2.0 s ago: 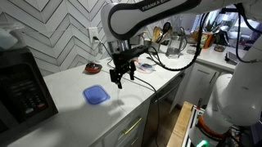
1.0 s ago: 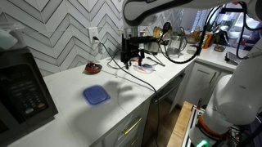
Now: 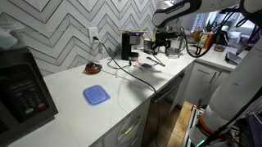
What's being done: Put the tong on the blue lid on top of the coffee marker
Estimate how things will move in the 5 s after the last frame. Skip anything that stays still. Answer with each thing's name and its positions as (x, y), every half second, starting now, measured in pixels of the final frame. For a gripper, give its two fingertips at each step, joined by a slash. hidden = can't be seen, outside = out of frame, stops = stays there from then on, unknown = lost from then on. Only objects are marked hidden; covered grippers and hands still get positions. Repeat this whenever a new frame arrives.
metal tongs: (156, 61) (156, 61) (156, 61) (156, 61) (156, 61) (156, 61) (156, 61) (156, 61) (156, 61) (154, 59) (156, 55)
gripper: (165, 53)/(155, 54) (166, 52)/(156, 54) (175, 54)/(167, 56) (176, 55)/(168, 57) (173, 57)/(167, 58) (170, 59)/(166, 58) (163, 58)/(159, 56) (159, 58)/(155, 56) (155, 61)/(153, 59) (154, 60)/(154, 59) (156, 56)/(156, 56)

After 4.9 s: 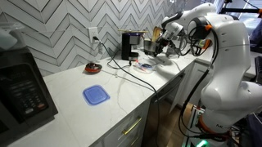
metal tongs: (155, 57) (166, 44) (166, 30) (163, 28) (153, 21) (147, 21) (145, 22) (142, 24) (138, 26) (134, 23) (131, 22)
gripper: (155, 57)/(155, 57) (166, 43)/(166, 43) (167, 30)/(167, 30) (166, 30)/(166, 30) (157, 22)/(157, 22) (151, 22)/(151, 22) (151, 23)/(151, 23) (147, 24)/(147, 24) (142, 27)/(142, 27) (139, 25)/(139, 26) (134, 25)/(134, 25)

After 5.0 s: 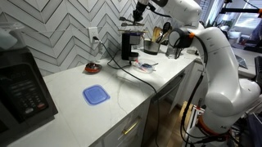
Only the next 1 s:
metal tongs: (131, 22) (131, 27) (131, 30)
gripper: (134, 25)/(134, 25) (134, 30)/(134, 30) (133, 28)/(135, 30)

